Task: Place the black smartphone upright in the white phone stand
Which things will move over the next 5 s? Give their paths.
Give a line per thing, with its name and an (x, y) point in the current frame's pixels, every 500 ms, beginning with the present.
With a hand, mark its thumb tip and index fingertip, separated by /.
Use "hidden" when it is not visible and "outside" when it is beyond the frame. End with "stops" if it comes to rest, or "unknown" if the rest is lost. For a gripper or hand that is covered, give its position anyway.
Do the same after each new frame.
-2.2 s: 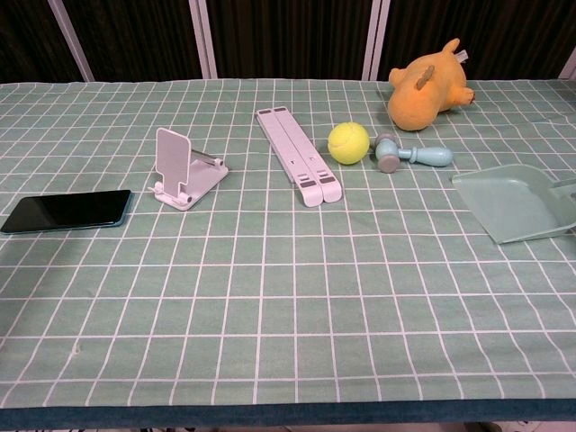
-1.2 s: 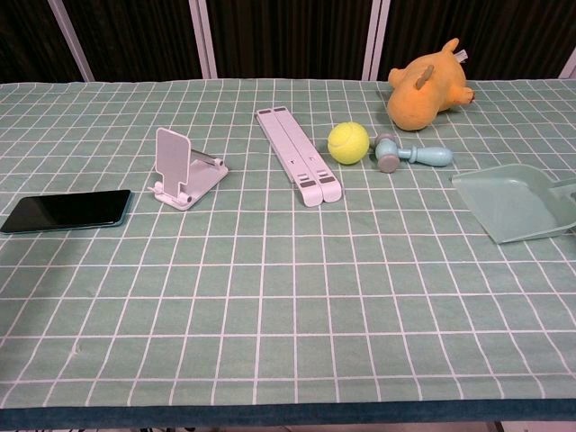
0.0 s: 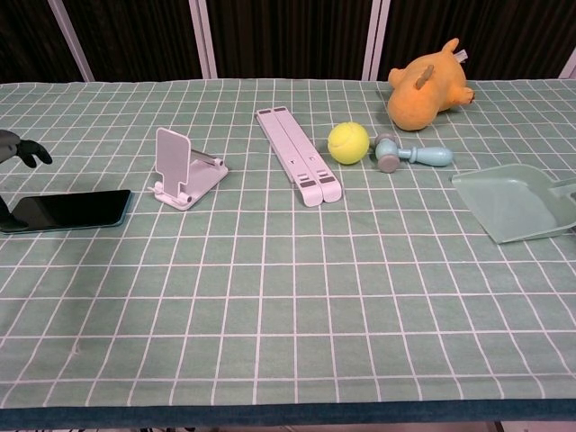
black smartphone: (68, 212) (68, 212) (68, 212) (68, 212) (68, 211) (68, 210) (68, 209) (73, 199) (75, 165) (86, 114) (118, 86)
robot hand: (27, 225)/(49, 162) (45, 228)/(66, 173) (56, 229)/(77, 182) (62, 231)/(81, 187) (64, 231)/(83, 191) (65, 231)/(83, 192) (65, 230)/(83, 191) (68, 220)/(86, 181) (67, 187)/(84, 147) (81, 138)/(89, 95) (121, 107)/(114, 68)

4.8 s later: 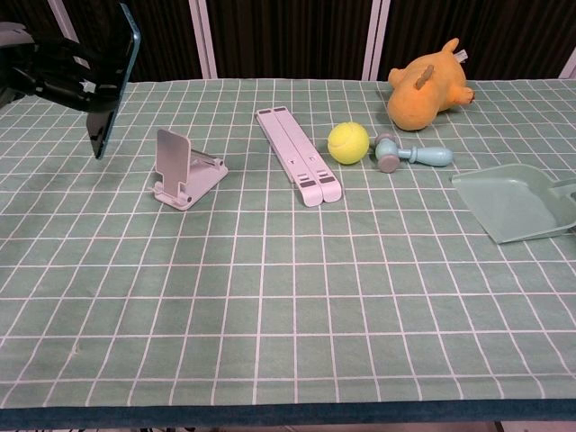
black smartphone: (113, 81) (125, 95) (115, 99) (138, 108) (160, 120) (167, 132) (165, 133) (162, 136) (165, 136) (167, 140) (174, 141)
robot hand: (112, 104)/(110, 61) (133, 112)/(121, 79) (124, 114)/(110, 87) (145, 122)/(131, 98) (167, 134)/(154, 110) (176, 147)/(160, 122) (175, 148)/(158, 123) (171, 152)/(156, 126) (172, 153)/(159, 125) (175, 158)/(160, 129) (176, 163)/(131, 118)

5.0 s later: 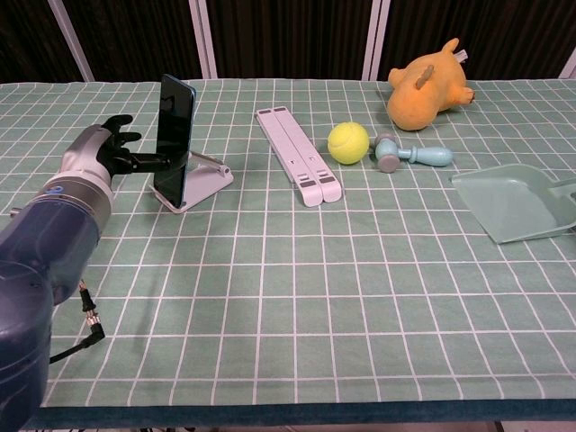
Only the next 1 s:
robot hand: (176, 163)/(131, 118) (164, 150)/(124, 85) outside

